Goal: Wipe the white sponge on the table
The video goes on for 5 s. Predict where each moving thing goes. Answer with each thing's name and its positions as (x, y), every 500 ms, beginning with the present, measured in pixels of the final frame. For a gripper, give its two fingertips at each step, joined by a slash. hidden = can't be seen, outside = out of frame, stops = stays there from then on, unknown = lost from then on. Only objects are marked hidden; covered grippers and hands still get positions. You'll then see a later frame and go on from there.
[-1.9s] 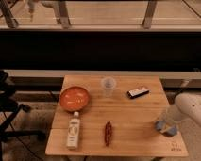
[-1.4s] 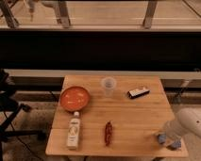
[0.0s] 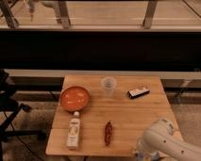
blue sponge: (148, 155) (139, 149) (132, 142) (127, 133) (126, 124) (125, 115) (129, 108) (138, 107) (146, 108) (155, 113) (163, 125)
robot's right gripper: (139, 153)/(137, 152) (130, 150)/(129, 149) (124, 142)/(123, 142) (119, 135)/(118, 134) (117, 124)/(116, 124) (117, 117)/(116, 116) (122, 108)/(121, 108) (131, 107)/(130, 106) (139, 106)/(138, 105) (148, 110)/(147, 109) (156, 121)/(155, 120)

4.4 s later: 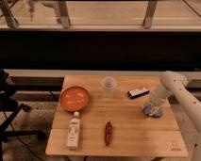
blue sponge: (153, 111) (161, 122) (167, 133) (168, 144) (162, 152) (154, 155) (146, 155) (139, 151) (134, 145) (128, 138) (125, 131)
robot's right gripper: (146, 109)/(145, 108) (155, 119)/(153, 118) (160, 131)/(159, 130) (160, 141)/(159, 140) (156, 149)/(155, 148) (146, 153)/(144, 152) (139, 154)/(137, 153) (129, 152)/(128, 152) (124, 145)/(122, 144) (120, 139)/(119, 139) (117, 133)/(116, 132)

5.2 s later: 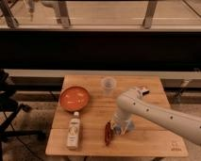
blue sponge: (124, 127) (124, 120) (126, 114) (132, 112) (138, 110) (147, 113) (155, 121) (159, 127) (164, 135) (164, 144) (158, 150)
robot's right gripper: (117, 129)/(115, 128) (117, 121)/(115, 120) (119, 115)/(117, 115) (124, 112)/(123, 111) (130, 109)/(129, 109) (141, 111)/(140, 110) (147, 119)/(146, 118) (153, 124)/(151, 124) (157, 133)/(156, 132) (158, 142)/(157, 141) (148, 150)/(146, 149)

